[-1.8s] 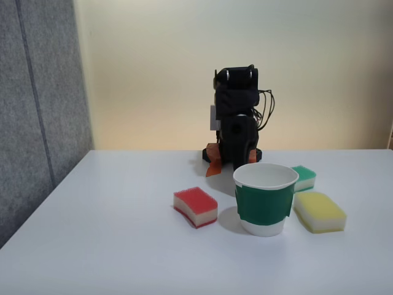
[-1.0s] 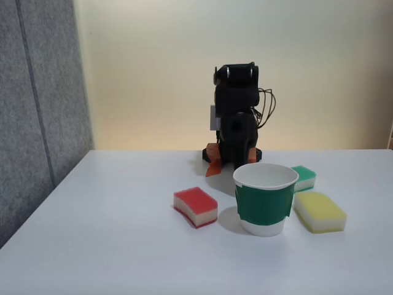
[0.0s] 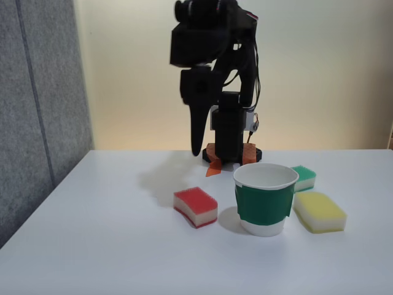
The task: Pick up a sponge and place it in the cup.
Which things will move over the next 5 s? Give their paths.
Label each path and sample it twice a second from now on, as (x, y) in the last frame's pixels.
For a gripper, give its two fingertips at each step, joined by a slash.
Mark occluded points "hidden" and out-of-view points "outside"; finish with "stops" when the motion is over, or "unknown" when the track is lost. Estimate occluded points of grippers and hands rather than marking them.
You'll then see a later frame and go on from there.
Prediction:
red and white sponge: (195, 207) (195, 207) (195, 207) (195, 207) (195, 207) (194, 208) (192, 210) (184, 195) (199, 154) (227, 137) (259, 141)
black robot gripper: (195, 155)/(197, 153) (196, 162)/(198, 160) (185, 168)/(190, 166) (182, 181)/(199, 178) (186, 193)/(220, 184) (182, 205)/(220, 190) (174, 218)/(207, 201) (180, 201)/(193, 189) (195, 161)/(204, 152) (223, 145)/(229, 138) (256, 149)/(257, 142)

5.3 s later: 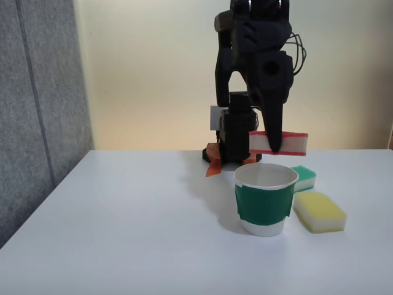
red and white sponge: (278, 143) (270, 184) (268, 193) (270, 194) (271, 195) (273, 196) stops
green and white paper cup: (265, 199) (265, 199) (266, 199) (267, 200) (269, 202) (271, 203) (273, 203) stops
black robot gripper: (275, 152)/(273, 145) (270, 151)/(260, 147) (258, 140)/(252, 137) (254, 144)/(252, 141) (258, 159)/(256, 155) (260, 164)/(258, 160) (260, 153)/(258, 150) (247, 148)/(246, 145) (218, 165)/(220, 162) (234, 189)/(234, 184) (244, 189)/(243, 184)

